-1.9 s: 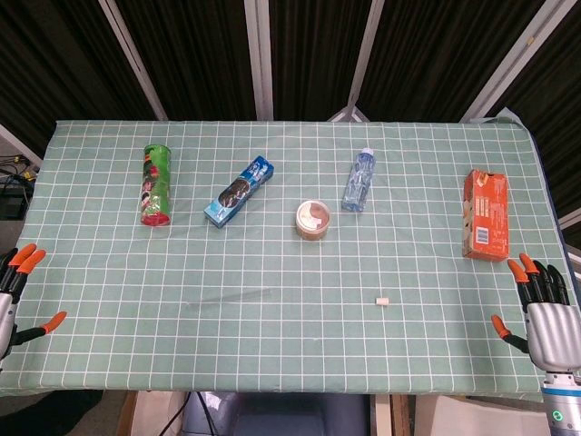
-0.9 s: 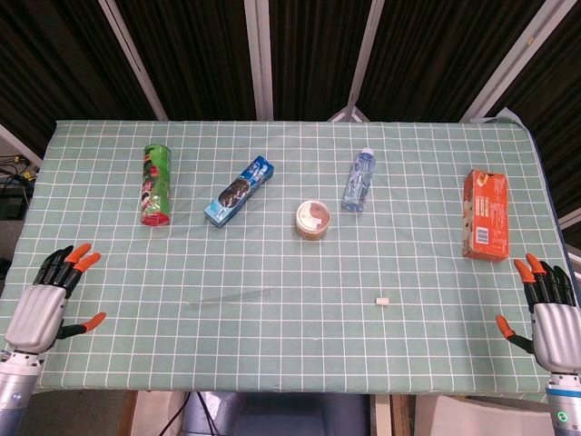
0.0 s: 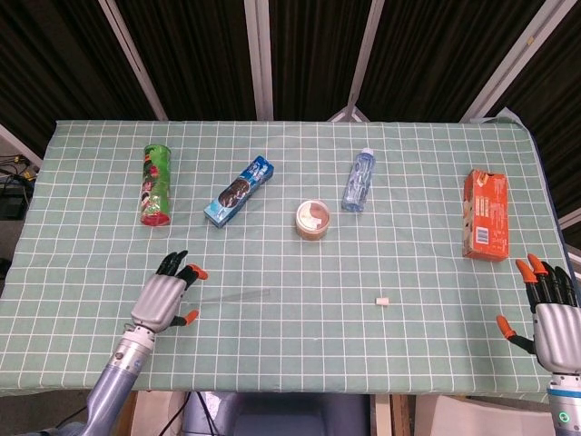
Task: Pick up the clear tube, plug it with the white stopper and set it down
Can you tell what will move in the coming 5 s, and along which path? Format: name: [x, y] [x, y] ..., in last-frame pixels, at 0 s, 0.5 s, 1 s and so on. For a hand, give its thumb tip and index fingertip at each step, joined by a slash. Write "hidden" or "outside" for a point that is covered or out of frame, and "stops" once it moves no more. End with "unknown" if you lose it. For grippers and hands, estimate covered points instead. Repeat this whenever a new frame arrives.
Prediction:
clear tube: [229, 298] [229, 298] [229, 298] [229, 298] [229, 297] [229, 297] [229, 289] [225, 277] [219, 260] [214, 253] [209, 249]
left hand: [197, 312]/[206, 277] [221, 306]/[226, 278] [225, 305]/[227, 284] [224, 307]/[225, 290] [223, 303]/[224, 291] [222, 302]/[225, 292] [223, 292]/[224, 282] [218, 282]/[220, 272] [211, 264]/[215, 253] [205, 257]/[208, 245] [199, 255]/[203, 243]
right hand: [499, 317]/[517, 261] [498, 317]/[517, 261] [498, 317]/[517, 261] [498, 317]/[517, 261] [497, 317]/[517, 261] [498, 317]/[518, 261] [497, 318]/[517, 261] [490, 317]/[506, 262] [458, 309]/[461, 265] [417, 311]/[415, 281] [393, 312]/[389, 288]

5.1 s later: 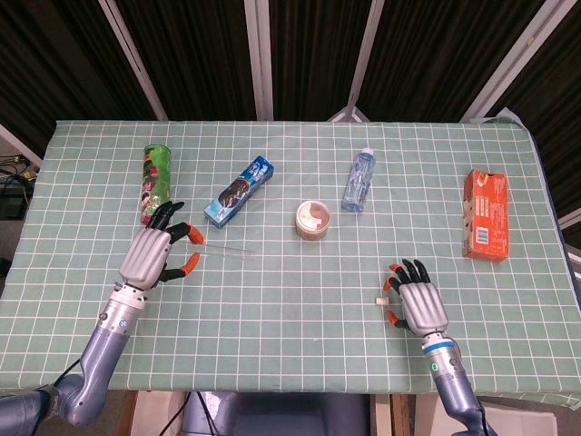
clear tube: [208, 249] [201, 247] [200, 246] [202, 246] [203, 244] [227, 236] [257, 227] [271, 225] [277, 228] [285, 231] [289, 231]
white stopper: [382, 302] [382, 302] [382, 302] [382, 300] [382, 295] [384, 258] [377, 223] [363, 215] [346, 217] [340, 218] [340, 219]
left hand: [198, 254]/[202, 243] [193, 251]/[197, 241] [192, 250]/[195, 240] [193, 250]/[195, 239] [194, 248]/[197, 237] [218, 241]/[220, 231] [251, 235]/[253, 224] [266, 233]/[266, 223] [274, 236]/[273, 225] [280, 237]/[280, 227] [282, 237]/[283, 227]
right hand: [389, 312]/[385, 289] [385, 311]/[382, 292] [384, 308]/[383, 296] [385, 306]/[384, 295] [384, 300]/[384, 289] [386, 263]/[387, 252] [382, 228]/[377, 215] [367, 221]/[360, 208] [351, 222]/[343, 209] [346, 224]/[338, 210] [346, 225]/[337, 210]

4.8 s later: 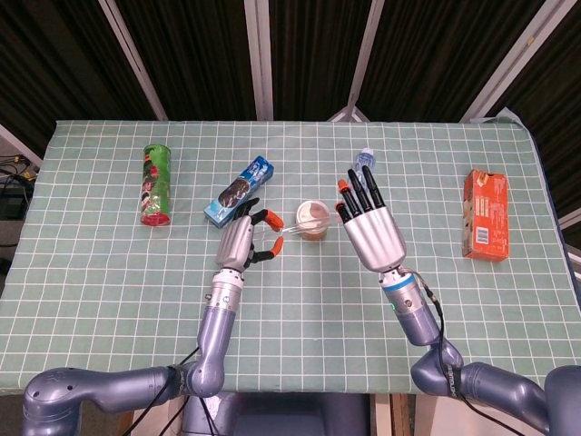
clear tube: [288, 231] [290, 231] [293, 232] [295, 233] [296, 233] [295, 235] [291, 245] [281, 263] [268, 279] [261, 282] [253, 283]
white stopper: [340, 219] [340, 220] [340, 221] [340, 222] [341, 225] [342, 229] [337, 243] [325, 263] [311, 281] [303, 285] [295, 290]
left hand: [281, 237]/[282, 227] [284, 237]/[285, 227] [288, 238]/[289, 228] [290, 239]/[291, 228] [292, 239]/[293, 229] [289, 241]/[290, 231] [283, 252]/[284, 240] [273, 269]/[275, 257] [262, 284]/[264, 273] [254, 286]/[257, 275] [244, 286]/[247, 274]
right hand: [346, 224]/[338, 210] [345, 226]/[337, 211] [345, 227]/[336, 212] [345, 227]/[336, 213] [349, 229]/[337, 205] [358, 232]/[344, 201] [374, 231]/[362, 200] [390, 226]/[380, 193] [401, 221]/[394, 187] [403, 224]/[396, 189] [407, 228]/[401, 193]

